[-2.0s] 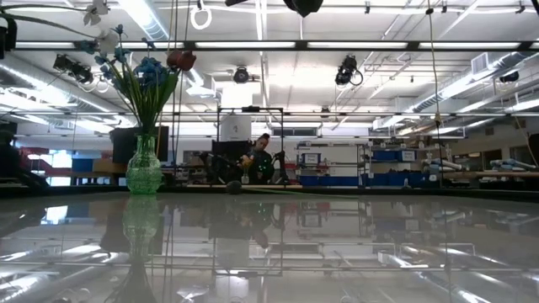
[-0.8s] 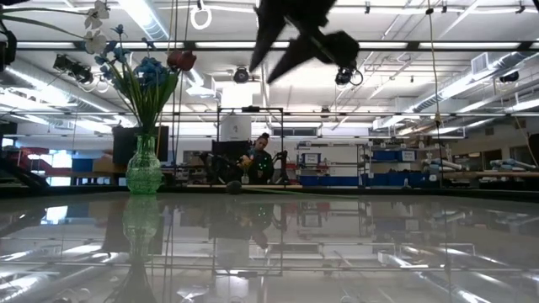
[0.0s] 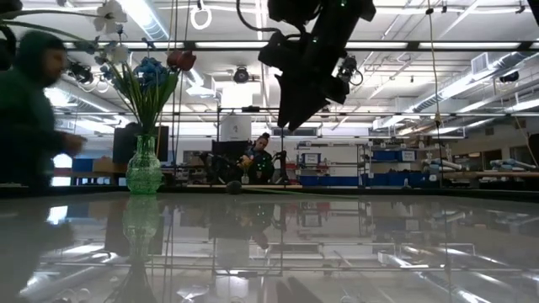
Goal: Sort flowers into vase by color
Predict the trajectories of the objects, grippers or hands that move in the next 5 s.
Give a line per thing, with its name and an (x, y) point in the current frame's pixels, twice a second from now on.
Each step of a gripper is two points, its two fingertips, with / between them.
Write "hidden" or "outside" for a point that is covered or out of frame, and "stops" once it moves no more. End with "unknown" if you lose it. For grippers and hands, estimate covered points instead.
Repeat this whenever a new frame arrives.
pale tulip with green leaf: hidden hidden hidden hidden hidden hidden hidden (116, 190) (111, 191) (105, 192) (105, 192)
robot's left gripper: outside outside outside outside (2, 0)/outside outside outside outside outside outside outside
robot's right gripper: (281, 126)/(291, 129) (279, 107)/(287, 112) (270, 96)/(278, 104) (261, 84)/(273, 93) (261, 77)/(273, 86) (259, 72)/(270, 81) (264, 102)/(277, 108) (282, 123)/(291, 128) (245, 156)/(253, 163) (175, 110)/(185, 121) (187, 125)/(202, 136)

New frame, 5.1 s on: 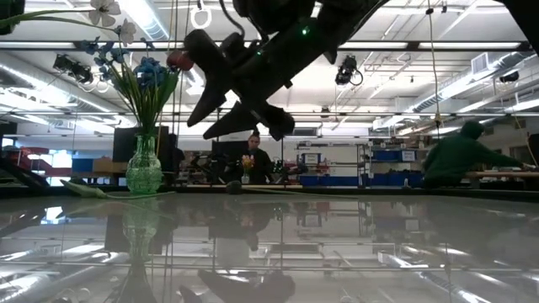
white blossom sprig: (74, 22) (74, 22) (74, 22) (72, 32) (66, 32) (61, 32) stops
robot's right gripper: (188, 123)/(204, 135) (187, 114)/(205, 128) (183, 112)/(202, 127) (182, 111)/(202, 127) (181, 111)/(201, 127) (179, 113)/(198, 129) (157, 83)/(175, 102) (163, 86)/(182, 106) (221, 148)/(237, 156) (276, 169)/(287, 171) (291, 184)/(299, 186)

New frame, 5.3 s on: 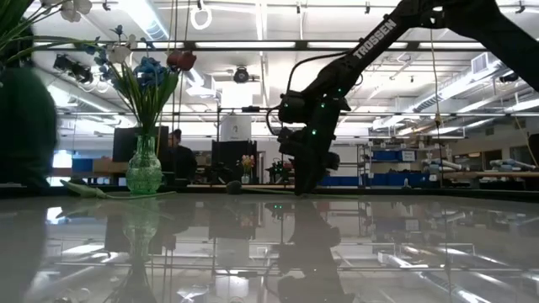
white blossom sprig: (61, 32) (61, 32) (61, 32) (61, 32) (61, 32) (61, 32) (61, 32) (61, 32) (61, 32) (47, 27) (37, 20)
round-headed flower with long stem: (278, 191) (281, 190) (257, 54) hidden hidden hidden hidden hidden hidden hidden hidden
robot's right gripper: (297, 196)/(305, 197) (294, 190)/(294, 190) (257, 56)/(257, 57) outside outside outside outside outside outside outside outside

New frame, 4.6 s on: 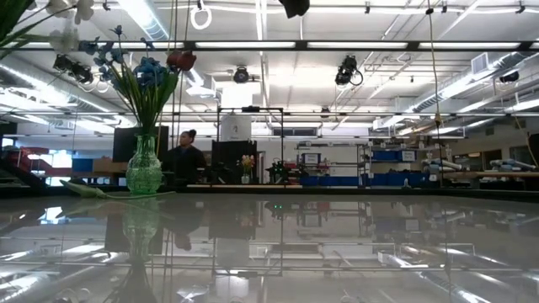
white blossom sprig: (44, 25) (35, 19) (38, 17) (41, 15) (44, 13) (30, 13) (20, 13) (31, 16) (44, 25) stops

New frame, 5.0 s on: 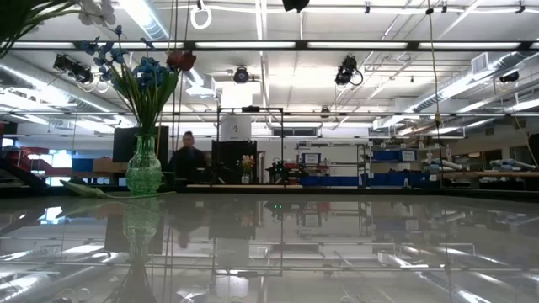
white blossom sprig: (44, 22) (43, 23) (34, 22) (27, 22) (27, 22) (27, 22) (31, 22) (36, 23) (37, 22) (33, 11) (26, 8)
red glass vase: (1, 147) (4, 159) (5, 160) (5, 160) (5, 160) (5, 160) (6, 161) (6, 162) (4, 159) hidden hidden

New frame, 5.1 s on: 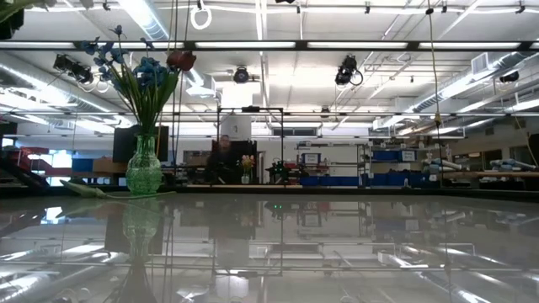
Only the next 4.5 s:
robot's right gripper: outside outside outside outside outside/(168, 0) (13, 31)/(61, 66) outside/(29, 102) outside/(43, 129) (111, 196)/(137, 195) (129, 166)/(147, 166)

